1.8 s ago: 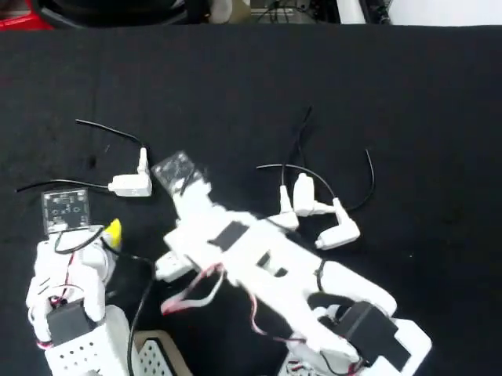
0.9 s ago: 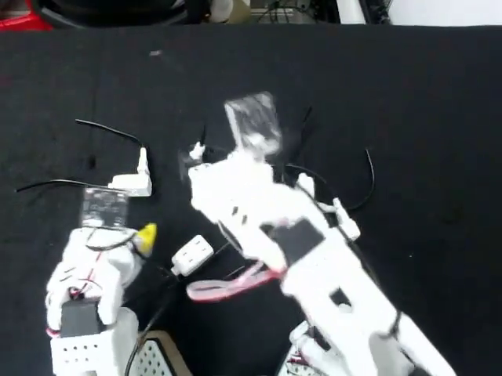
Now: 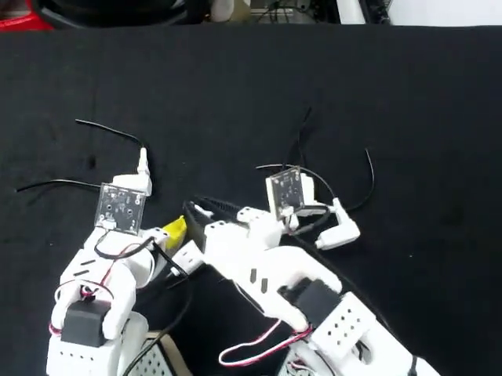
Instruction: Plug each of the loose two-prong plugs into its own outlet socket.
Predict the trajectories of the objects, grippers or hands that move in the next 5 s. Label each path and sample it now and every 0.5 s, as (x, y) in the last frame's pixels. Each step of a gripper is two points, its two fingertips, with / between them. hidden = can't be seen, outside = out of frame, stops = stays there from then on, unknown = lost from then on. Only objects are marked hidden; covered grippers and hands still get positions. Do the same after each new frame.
white two-prong plug with black cord: (204, 212) (209, 218) (217, 236) hidden hidden hidden (201, 233) (200, 232) (200, 232) (201, 234) (201, 236)
left gripper: (184, 216)/(177, 216) (188, 222)/(182, 222) (139, 243)/(133, 244) (134, 248)/(128, 249) (132, 251)/(125, 251) (132, 251)/(125, 251) (132, 251)/(125, 251) (132, 251)/(125, 251) (132, 251)/(125, 251) (132, 251)/(125, 251) (156, 209)/(148, 210)
right gripper: (186, 203)/(198, 197) (191, 208)/(202, 203) (200, 227)/(213, 222) (196, 234)/(208, 228) (192, 237)/(204, 230) (192, 237)/(206, 230) (190, 234)/(206, 228) (187, 230)/(206, 227) (187, 230)/(206, 228) (189, 231)/(207, 229) (189, 239)/(207, 233)

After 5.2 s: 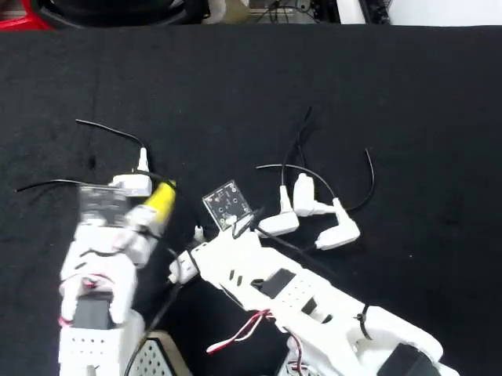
white two-prong plug with black cord: (200, 237) (199, 239) (185, 224) hidden hidden (174, 218) hidden hidden hidden (215, 219) (212, 222)
white outlet socket with black cord: (189, 263) (189, 264) (182, 254) (178, 249) stops
second white outlet socket with black cord: (131, 185) (131, 185) (131, 185) (131, 185) (131, 185) (131, 185) (131, 185) (121, 195) stops
second white two-prong plug with black cord: (143, 161) (143, 161) (143, 161) (143, 161) (143, 161) (143, 161) (143, 161) (133, 171) stops
left gripper: (172, 182)/(163, 183) (150, 204)/(144, 207) (137, 208)/(131, 211) (130, 214)/(124, 217) (119, 223)/(114, 225) (118, 232)/(112, 234) (119, 237)/(113, 238) stops
right gripper: (188, 243)/(206, 236) (186, 241)/(206, 237) (183, 241)/(201, 229) (174, 233)/(194, 216) (166, 222)/(186, 204) (169, 220)/(186, 204) (166, 216)/(183, 201) (182, 217)/(197, 201) (195, 220)/(210, 206) (208, 223)/(221, 210) (206, 225)/(218, 214)

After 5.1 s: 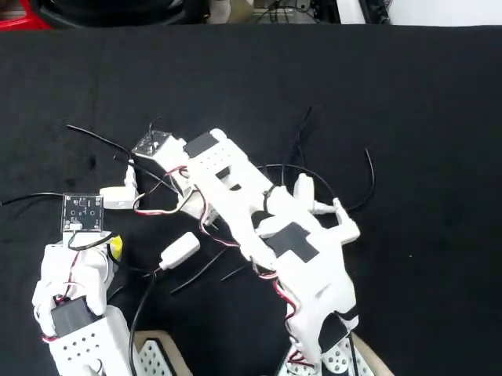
white two-prong plug with black cord: (212, 222) (210, 222) hidden hidden hidden (200, 173) (225, 155) (251, 154) (255, 154) (253, 156) (252, 157)
left gripper: (119, 237)/(114, 239) (119, 237)/(114, 239) (119, 237)/(114, 239) (119, 237)/(114, 239) (119, 237)/(114, 239) (119, 237)/(114, 239) (148, 209)/(141, 211) (175, 256)/(156, 240) (183, 271)/(166, 248) (179, 269)/(165, 247) (173, 265)/(161, 244)
right gripper: (205, 226)/(217, 215) (202, 224)/(214, 215) (199, 216)/(211, 207) (196, 206)/(209, 197) (193, 196)/(206, 187) (191, 177)/(208, 171) (215, 158)/(234, 153) (238, 152)/(259, 149) (241, 151)/(263, 150) (239, 153)/(261, 151) (238, 154)/(259, 152)

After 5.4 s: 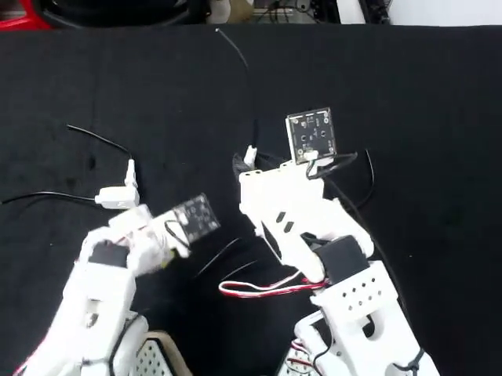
white two-prong plug with black cord: (250, 158) (245, 161) (193, 178) (191, 183) (191, 194) (191, 201) hidden hidden hidden hidden hidden
left gripper: (168, 262)/(158, 242) (174, 241)/(162, 225) (181, 205)/(171, 211) (184, 212)/(173, 216) (178, 208)/(169, 213) (166, 214)/(158, 218) (143, 235)/(136, 236) (120, 256)/(115, 255) stops
right gripper: (236, 156)/(257, 153) (230, 160)/(253, 155) (178, 175)/(200, 169) (176, 179)/(198, 174) (176, 189)/(192, 183) (177, 199)/(189, 192) (179, 209)/(192, 201) (181, 219)/(195, 211) (182, 214)/(195, 206) (184, 217)/(197, 209) (180, 215)/(193, 208)

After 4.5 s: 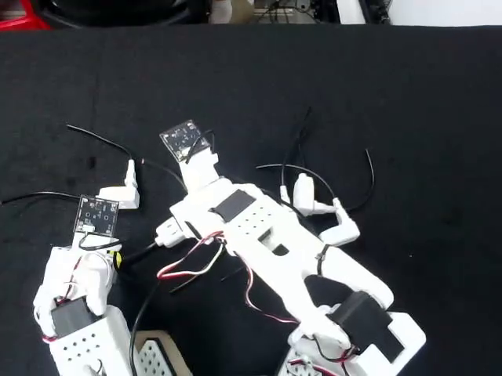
white two-prong plug with black cord: hidden hidden hidden hidden hidden hidden (193, 211) hidden hidden hidden (267, 178)
white outlet socket with black cord: (175, 230) (175, 230) (175, 230) (175, 230) (175, 231) (175, 231) (179, 231) (188, 229) (196, 228) (259, 211) (256, 197)
left gripper: (120, 256)/(115, 255) (120, 256)/(115, 255) (120, 256)/(115, 255) (120, 256)/(115, 255) (120, 257)/(115, 255) (120, 257)/(115, 256) (116, 251)/(111, 251) (108, 235)/(102, 237) (99, 219)/(93, 223) (96, 198)/(90, 202) (83, 223)/(76, 226)
right gripper: (184, 217)/(197, 209) (180, 215)/(193, 208) (180, 214)/(193, 206) (182, 216)/(195, 208) (182, 216)/(196, 208) (183, 216)/(198, 208) (186, 215)/(201, 207) (193, 213)/(208, 205) (200, 211)/(214, 204) (256, 197)/(271, 190) (240, 173)/(271, 168)

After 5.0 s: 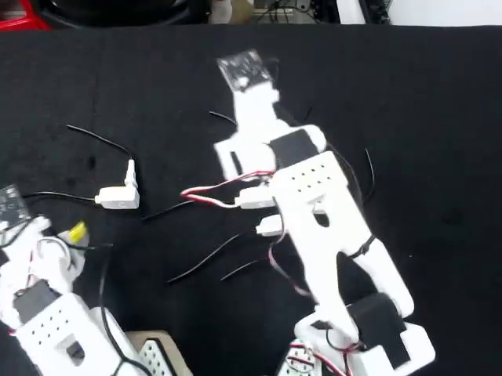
second white outlet socket with black cord: (118, 197) (118, 197) (116, 197) (116, 197) (116, 197) (122, 203) (132, 206) (141, 197) (159, 192) (166, 207) (166, 207)
second white two-prong plug with black cord: (130, 174) hidden hidden hidden hidden hidden hidden hidden (173, 162) (183, 181) (184, 181)
left gripper: (83, 223)/(76, 226) (86, 268)/(79, 270) stops
right gripper: (240, 173)/(271, 168) (130, 207)/(139, 177) (122, 206)/(129, 180) (125, 205)/(129, 182) (122, 203)/(125, 179) (118, 214)/(123, 191) (129, 215)/(133, 194) (137, 207)/(141, 186) (158, 203)/(161, 182) (168, 219)/(170, 196) (187, 221)/(191, 191)

